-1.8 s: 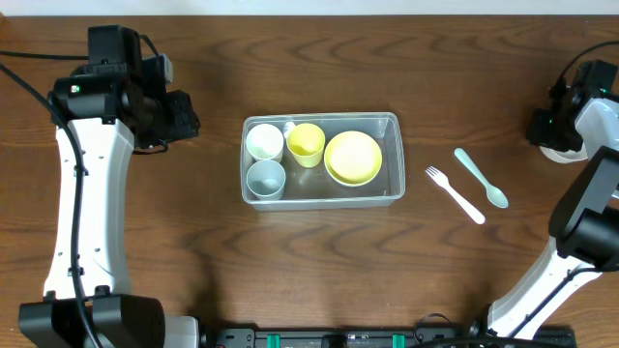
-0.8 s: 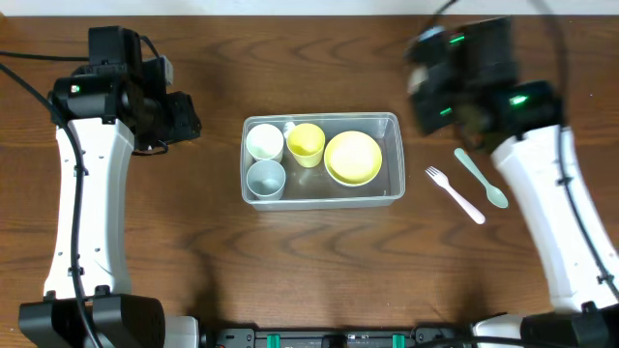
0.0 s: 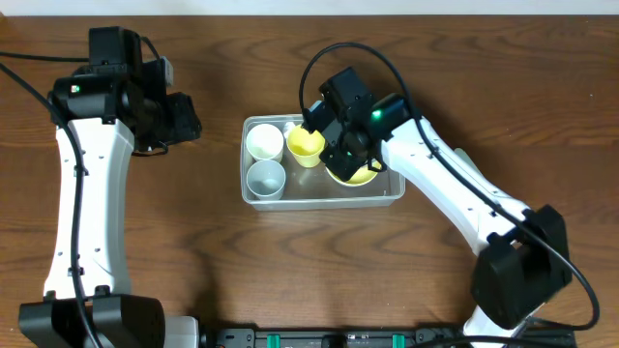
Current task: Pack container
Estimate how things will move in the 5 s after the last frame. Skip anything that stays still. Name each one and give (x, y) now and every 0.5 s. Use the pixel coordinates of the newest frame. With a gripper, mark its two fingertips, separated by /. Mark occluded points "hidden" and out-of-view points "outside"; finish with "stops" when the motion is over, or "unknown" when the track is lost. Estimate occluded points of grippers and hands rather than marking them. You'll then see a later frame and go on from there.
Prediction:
mint green spoon: (482, 179) (482, 179) hidden (482, 179) (482, 179) (482, 179) (482, 179) (481, 179) (480, 180) (479, 181) (480, 143)
robot's right gripper: (337, 159)/(337, 159) (332, 165)/(344, 153) (406, 113)/(443, 102) (491, 146)/(531, 138) (469, 184)/(503, 176) (463, 189)/(494, 181) (465, 188)/(493, 180) (467, 187)/(491, 181) (473, 186)/(483, 183) (477, 185)/(480, 184) (480, 184)/(483, 183)

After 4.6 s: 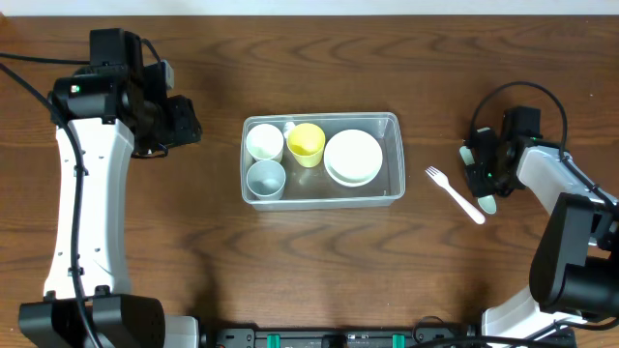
mint green spoon: (479, 181) (480, 134) (416, 134) (344, 176) (338, 190) (343, 190) stops
robot's right gripper: (477, 185)/(481, 184) (485, 173)/(488, 172) (401, 136)/(404, 133) (336, 183)/(337, 180) (334, 191)/(334, 188) (339, 194)/(343, 175) (333, 196)/(347, 171) (400, 123)/(438, 106) (442, 169)/(474, 146) (431, 193)/(453, 170) (430, 197)/(451, 176)

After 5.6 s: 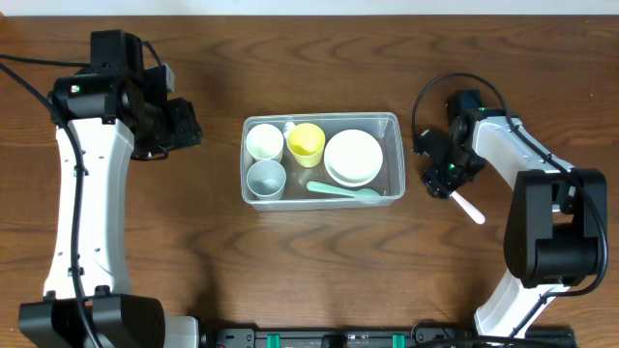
pale pink fork: (456, 194) (456, 194) (456, 194) (456, 194) (455, 195) (454, 196) (454, 138) (374, 145) (347, 166) (338, 187) (331, 202)
robot's left gripper: (172, 141)/(199, 134) (172, 141)/(199, 134) (172, 141)/(199, 134) (172, 141)/(199, 134) (172, 141)/(199, 134) (172, 141)/(199, 134) (159, 144)/(188, 137) (142, 154)/(174, 146) (144, 165)/(176, 158) (144, 165)/(176, 157) (129, 149)/(186, 136)
robot's right gripper: (433, 195)/(454, 177) (437, 190)/(452, 178) (436, 185)/(450, 174) (432, 183)/(442, 175) (433, 185)/(443, 177) (435, 184)/(442, 178) (444, 127)/(453, 121) (351, 138)/(357, 129) (315, 179)/(318, 169) (313, 176)/(319, 159) (409, 97)/(456, 88)

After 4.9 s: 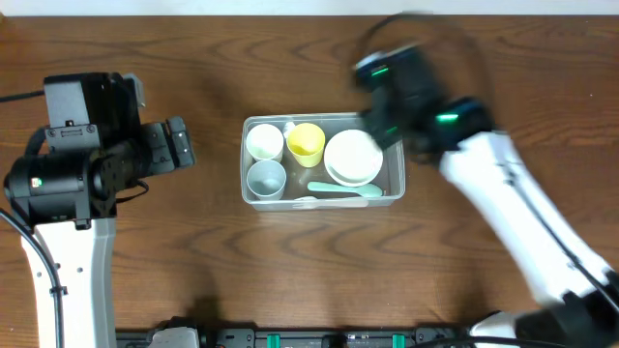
robot's left gripper: (129, 150)/(186, 137) (129, 140)/(187, 129) (147, 200)/(208, 201) (132, 241)/(194, 237) (131, 241)/(193, 237) (131, 241)/(193, 237) (130, 241)/(193, 237) (131, 241)/(193, 237) (130, 241)/(193, 237) (131, 241)/(193, 237) (146, 242)/(203, 236)
robot's right gripper: (370, 117)/(393, 104) (476, 106)/(532, 116) (479, 165)/(537, 178) (490, 215)/(549, 232) (486, 232)/(543, 249) (483, 239)/(540, 253) (463, 206)/(520, 207) (449, 194)/(504, 192) stops

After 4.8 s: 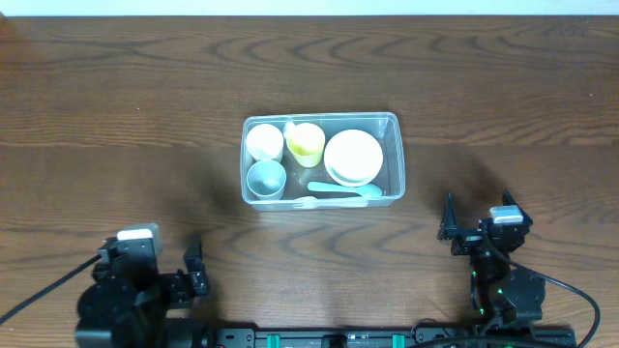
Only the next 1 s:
robot's left gripper: (137, 244)/(197, 239) (155, 218)/(207, 212) (161, 197)/(212, 192)

